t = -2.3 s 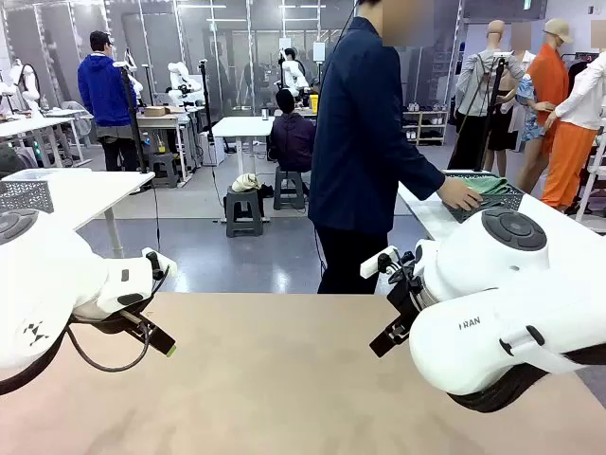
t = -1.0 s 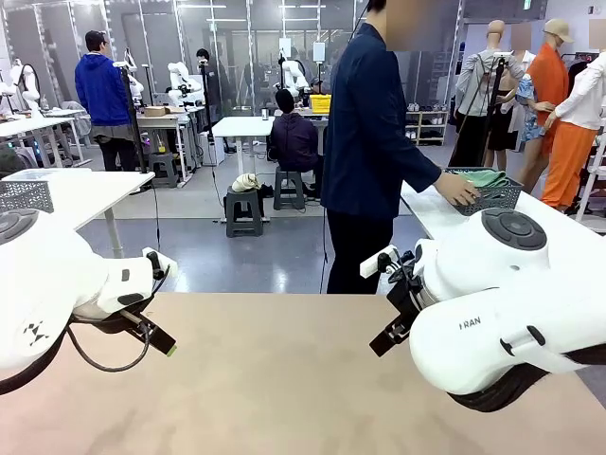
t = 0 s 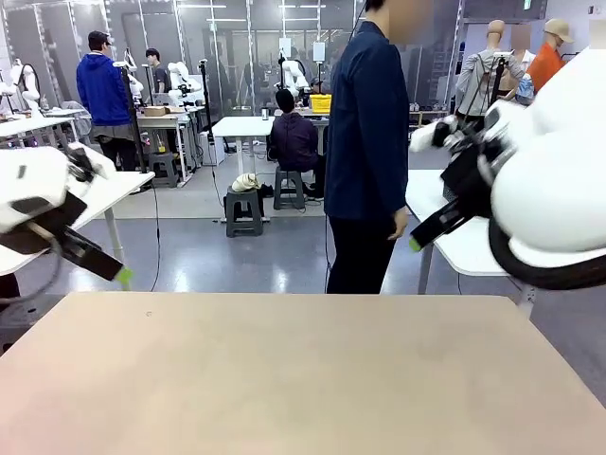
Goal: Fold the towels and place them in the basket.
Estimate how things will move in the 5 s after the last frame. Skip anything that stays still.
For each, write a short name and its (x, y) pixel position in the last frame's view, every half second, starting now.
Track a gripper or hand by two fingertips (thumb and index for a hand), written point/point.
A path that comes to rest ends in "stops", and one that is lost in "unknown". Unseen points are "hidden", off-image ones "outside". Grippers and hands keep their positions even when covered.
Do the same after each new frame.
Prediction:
hand on the left: (398, 230)/(389, 239) (399, 241)/(389, 249) (399, 239)/(390, 246) (397, 238)/(389, 246) (396, 237)/(387, 245) (395, 236)/(386, 244) (394, 235)/(386, 242) (393, 231)/(385, 239) (392, 228)/(384, 235) (391, 225)/(383, 231) (431, 199)/(428, 208)
robot's left gripper: (124, 275)/(91, 251) (53, 232)/(17, 206) (38, 234)/(1, 206) (26, 216)/outside outside outside outside outside outside outside outside
robot's right gripper: (452, 222)/(415, 242) (484, 189)/(445, 207) (486, 187)/(447, 206) (489, 177)/(450, 195) (528, 75)/(485, 86) outside outside outside outside stops

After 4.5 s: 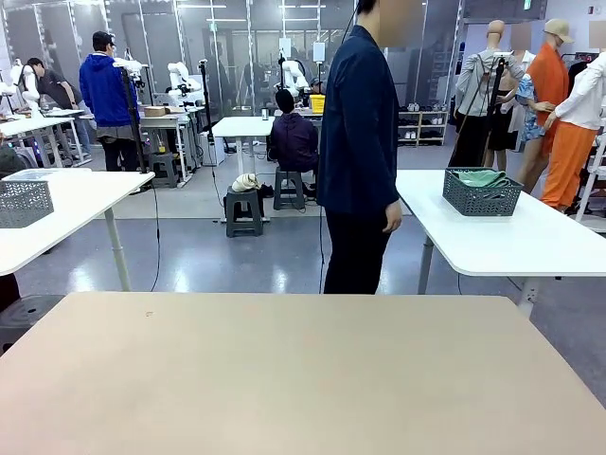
dark gray perforated basket: (482, 192) (475, 186) (468, 179) (471, 154) (477, 129) (474, 134) (466, 152) (471, 180) (521, 219) (556, 228) (556, 228)
white towel: hidden hidden hidden hidden (439, 164) (435, 169) (427, 177) (422, 182) hidden (422, 182) (422, 182)
green towel: (481, 182) (474, 177) (467, 173) (466, 148) (461, 146) (458, 159) (458, 167) (458, 172) hidden (458, 172) (458, 172)
blue-gray towel: hidden hidden hidden hidden (448, 162) (449, 166) (450, 173) hidden hidden (451, 177) (451, 177)
hand on the left: (391, 225)/(383, 231) (431, 199)/(428, 208) (471, 173)/(472, 184) (483, 144)/(488, 154) (481, 126)/(488, 132) (478, 130)/(486, 135) (472, 143)/(480, 151) (479, 172)/(486, 179) (492, 202)/(501, 215) (359, 250)/(349, 257) (392, 241)/(386, 247)
hand on the right: outside outside outside (445, 118)/(452, 121) (446, 117)/(453, 118) (447, 123)/(455, 123) (448, 135)/(456, 135) (454, 156)/(464, 158) (494, 193)/(508, 193) (532, 200)/(549, 198) (474, 181)/(478, 193)

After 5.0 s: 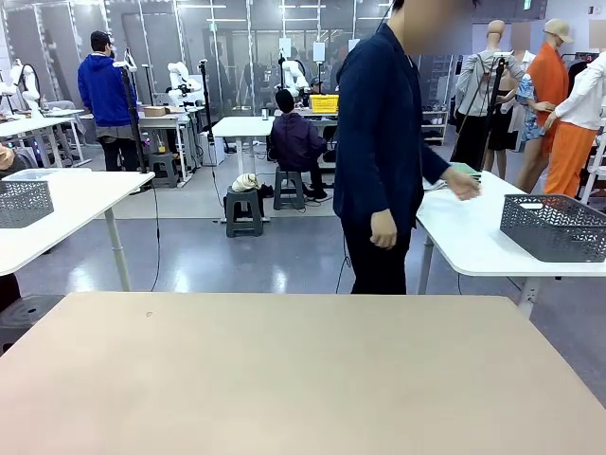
white towel: (422, 182) (422, 182) (422, 182) (426, 180) (400, 201) (357, 226) (326, 230) (294, 233) (274, 298) (274, 391) (278, 388)
hand on the left: (392, 241)/(386, 247) (392, 244)/(382, 246) (393, 242)/(383, 246) (410, 217)/(407, 224) (392, 181)/(395, 191) (337, 165)/(339, 176) (284, 154)/(284, 167) (231, 142)/(229, 158) (204, 208)/(202, 223) (214, 313)/(215, 327) (227, 300)/(231, 314)
hand on the right: (474, 181)/(478, 193) (427, 183)/(435, 186) (423, 182)/(430, 185) (425, 171)/(433, 174) (400, 163)/(407, 168) (369, 163)/(373, 171) (365, 156)/(364, 166) (361, 149)/(356, 161) (352, 219)/(351, 233) (346, 329)/(354, 342) (359, 319)/(373, 324)

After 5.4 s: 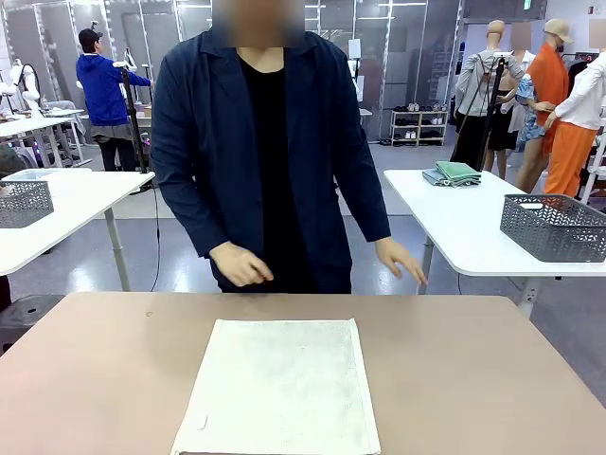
green towel: (458, 172) (458, 172) (458, 172) (458, 172) (458, 172) (458, 171) (451, 167) (439, 164) hidden hidden hidden
hand on the left: (261, 265)/(273, 279) (330, 254)/(340, 258) (365, 245)/(364, 255) (389, 239)/(383, 248) (406, 250)/(396, 257) (411, 240)/(402, 247) (416, 193)/(412, 200) (433, 152)/(435, 163) (427, 175)/(426, 186) (421, 192)/(419, 205) outside
hand on the right: (399, 276)/(424, 283) (357, 239)/(363, 248) (366, 215)/(371, 223) (402, 183)/(409, 187) (437, 169)/(445, 169) (444, 172)/(454, 169) (439, 155)/(449, 151) (429, 132)/(439, 127) outside outside outside
robot's left gripper: outside outside outside outside outside outside outside outside outside (76, 311)/(93, 272) (93, 416)/(126, 359)
robot's right gripper: outside outside outside outside outside outside (523, 272)/(526, 310) (512, 266)/(512, 304) (510, 267)/(511, 305) (439, 337)/(446, 398) (391, 416)/outside

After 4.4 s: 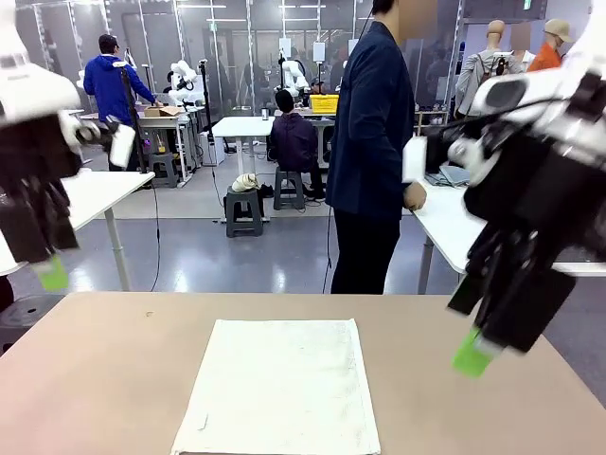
hand on the left: (421, 192)/(419, 205) outside outside outside outside (485, 194)/(487, 204) (486, 199)/(486, 210) (472, 201)/(471, 211) (448, 197)/(447, 207) (423, 193)/(423, 202) (428, 194)/(429, 203)
robot's left gripper: (60, 287)/(76, 252) (92, 400)/(122, 345) (115, 438)/(155, 379) (117, 437)/(156, 379) (131, 451)/(166, 393) (144, 443)/(176, 387) (154, 443)/(180, 390) (164, 445)/(185, 394) (166, 452)/(186, 402) outside/(185, 413) outside/(190, 418)
robot's right gripper: (454, 317)/(459, 371) (401, 411)/outside (368, 423)/outside (368, 424)/outside (369, 418)/outside (364, 397)/outside (368, 392)/(374, 448) (372, 400)/(375, 453) (375, 405)/outside (374, 417)/outside (373, 425)/outside

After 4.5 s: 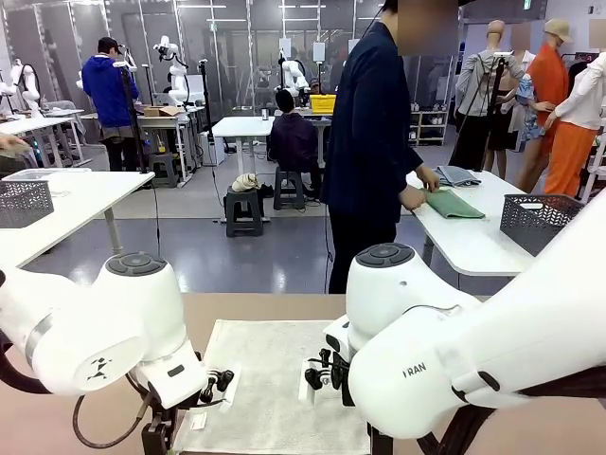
green towel: (453, 204) (452, 203) (451, 203) (450, 202) (449, 202) (448, 201) (447, 200) (446, 200) (451, 210) (468, 229) (476, 239)
hand on the left: (423, 193)/(423, 202) (428, 194)/(429, 203) (433, 195)/(434, 204) (437, 196)/(440, 205) (442, 197)/(445, 206) (447, 198)/(451, 207) (452, 199)/(456, 208) (453, 198)/(457, 208) (458, 206)/(467, 213) (479, 226)/(489, 233) (493, 235)/(504, 244)
robot's left gripper: outside/(185, 413) outside/(190, 418) outside/(192, 420) outside/(193, 425) outside/(193, 428) (185, 453)/(190, 437) (188, 445)/(189, 441) (187, 446)/(188, 441) (186, 446)/(188, 442) (186, 446)/(188, 441) (200, 402)/(201, 398)
robot's right gripper: (374, 417)/outside (373, 425)/outside (370, 422)/outside (367, 430)/outside (365, 435)/outside (365, 439)/outside (365, 451)/(365, 451) (364, 449)/(364, 451) (363, 450)/(363, 452) (361, 447)/(361, 449) (342, 408)/(342, 410)

